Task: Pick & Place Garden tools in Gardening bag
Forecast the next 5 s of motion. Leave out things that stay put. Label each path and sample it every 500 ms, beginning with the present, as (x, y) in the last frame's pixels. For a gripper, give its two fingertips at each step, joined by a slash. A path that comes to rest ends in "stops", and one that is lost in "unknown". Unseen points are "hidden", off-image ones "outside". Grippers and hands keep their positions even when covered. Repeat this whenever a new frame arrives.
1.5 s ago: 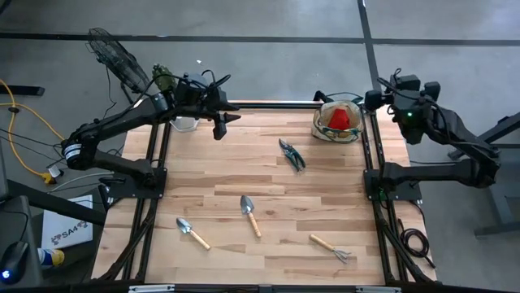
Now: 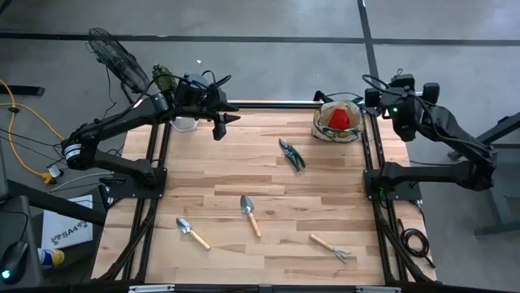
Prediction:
robot's right gripper: (395, 77)/(395, 77) (387, 82)/(387, 82) (381, 84)/(381, 84) (383, 87)/(384, 87) (379, 90)/(379, 90) (371, 89)/(371, 89) (366, 96)/(366, 96) (367, 99)/(368, 99) (373, 97)/(373, 97) (369, 92)/(369, 92) (359, 94)/(359, 94)

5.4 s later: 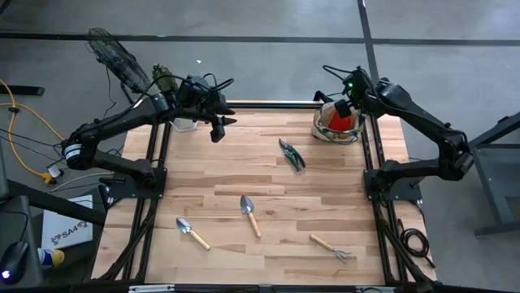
robot's right gripper: (357, 97)/(357, 97) (358, 101)/(358, 101) (360, 95)/(360, 95) (358, 96)/(358, 96) (356, 91)/(365, 89) (358, 99)/(366, 97) (365, 114)/(365, 114) (368, 116)/(368, 116) (369, 116)/(370, 116) (367, 113)/(367, 113) (362, 113)/(362, 113)

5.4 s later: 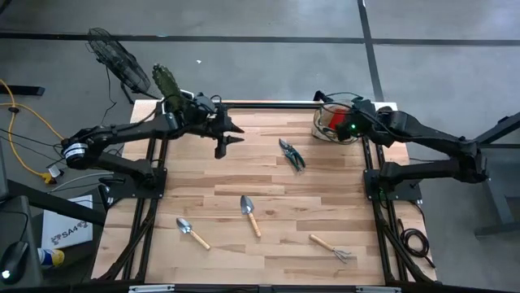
green pruning shears: (292, 155) (292, 155) (292, 155) (292, 155) (292, 155) (292, 155) (292, 155) (292, 154) (282, 146) (271, 138) (264, 133)
robot's left gripper: (244, 132)/(244, 139) (245, 135)/(245, 142) (243, 137)/(243, 144) (243, 137)/(243, 144) (243, 137)/(243, 144) (242, 138)/(242, 145) (242, 138)/(242, 145) (242, 138)/(242, 145) (242, 138)/(242, 145) (245, 140)/(245, 147) (250, 141)/(249, 148)
robot's right gripper: (354, 118)/(357, 117) (322, 143)/(327, 139) (307, 164)/(312, 161) (296, 165)/(301, 163) (288, 164)/(297, 159) (288, 162)/(297, 158) (288, 164)/(296, 160) (291, 161)/(293, 159) (286, 158)/(287, 157) (275, 150)/(276, 149) (265, 142)/(265, 141)

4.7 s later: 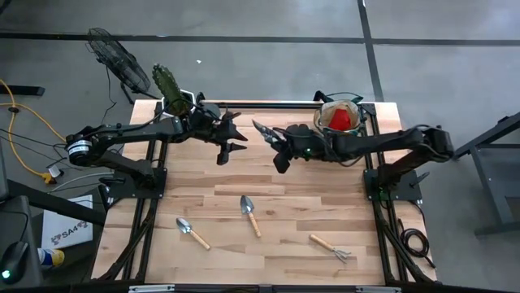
green pruning shears: (267, 134) (261, 132) (256, 131) (254, 131) (254, 131) (254, 132) (255, 130) (255, 128) (257, 120) stops
robot's left gripper: (247, 141)/(247, 147) (253, 139)/(252, 146) (254, 137)/(253, 144) (256, 136)/(255, 144) (257, 135)/(257, 142) (259, 139)/(257, 147) (258, 142)/(258, 143) (260, 144)/(260, 144) (259, 144)/(259, 144) (257, 138)/(257, 138) (257, 138)/(257, 138)
robot's right gripper: (272, 146)/(273, 144) (260, 140)/(261, 138) (257, 139)/(257, 137) (257, 141)/(257, 139) (257, 143)/(257, 141) (257, 143)/(257, 141) (257, 143)/(257, 141) (257, 141)/(257, 139) (258, 131)/(259, 129) stops

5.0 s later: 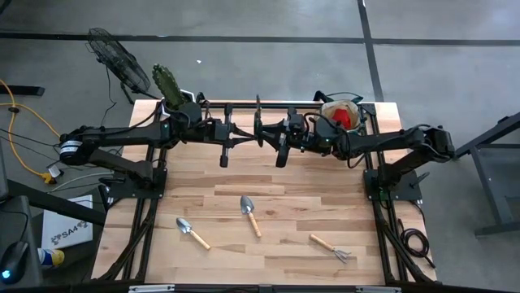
green pruning shears: (258, 122) (258, 122) (258, 124) (258, 130) (257, 133) (260, 149) (258, 156) (259, 152) (254, 152) (256, 150) (260, 152)
robot's right gripper: (258, 131)/(259, 127) (258, 133)/(260, 127) (258, 136)/(260, 129) (258, 138)/(261, 131) (259, 141)/(261, 134) stops

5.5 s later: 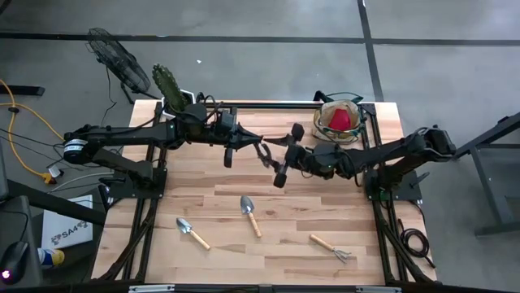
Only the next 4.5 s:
green pruning shears: (264, 155) (264, 155) (263, 154) (257, 149) (257, 150) (257, 150) (259, 151) (262, 153) (268, 150) (282, 134)
robot's left gripper: (261, 139)/(261, 139) (261, 138)/(261, 138) (261, 139)/(261, 139) (261, 140)/(261, 140) (261, 140)/(261, 140) (261, 141)/(261, 141) (260, 140)/(260, 140) (261, 136)/(260, 144) (248, 125)/(249, 134) (220, 122)/(222, 131)
robot's right gripper: (259, 153)/(264, 140) (256, 155)/(260, 142) (255, 152)/(258, 139) (251, 151)/(254, 140) (254, 143)/(254, 141) (254, 143)/(254, 142) (255, 142)/(255, 142) (255, 142)/(255, 142) (258, 138)/(258, 138) (273, 115)/(273, 115)

